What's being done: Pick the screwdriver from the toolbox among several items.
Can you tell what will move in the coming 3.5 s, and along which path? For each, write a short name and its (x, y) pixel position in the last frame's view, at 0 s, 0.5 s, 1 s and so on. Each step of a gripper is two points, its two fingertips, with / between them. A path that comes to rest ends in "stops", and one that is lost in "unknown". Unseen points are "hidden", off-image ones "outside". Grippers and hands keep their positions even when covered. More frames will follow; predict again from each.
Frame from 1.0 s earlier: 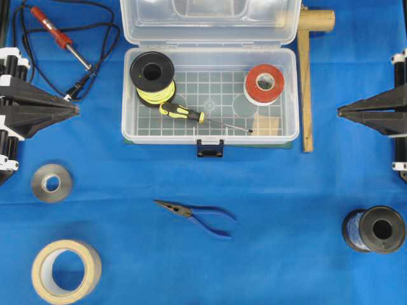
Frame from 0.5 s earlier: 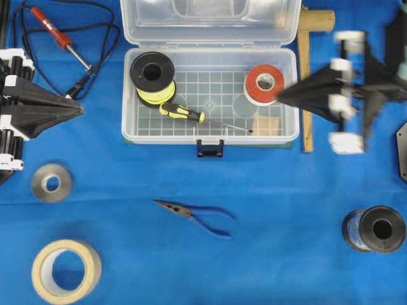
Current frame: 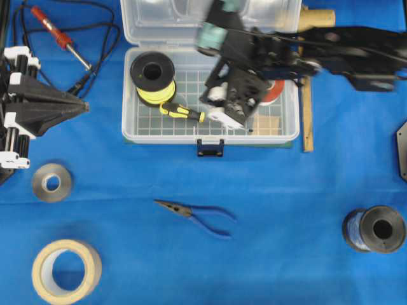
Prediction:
yellow and black screwdriver: (202, 117) (203, 116) (203, 116) (207, 123) (213, 151) (213, 173) (210, 183) (208, 182)
robot's left gripper: (82, 107)/(82, 111) (84, 99)/(83, 103) (83, 97)/(83, 101) (82, 94)/(82, 98) (82, 92)/(82, 96) (82, 92)/(82, 96) (82, 89)/(82, 93) (83, 86)/(83, 90)
robot's right gripper: (199, 101)/(209, 81) (171, 119)/(190, 93) (171, 115)/(181, 102) (171, 94)/(182, 79) (181, 140)/(192, 122) (171, 184)/(181, 167) (173, 190)/(182, 174) (162, 180)/(179, 146)

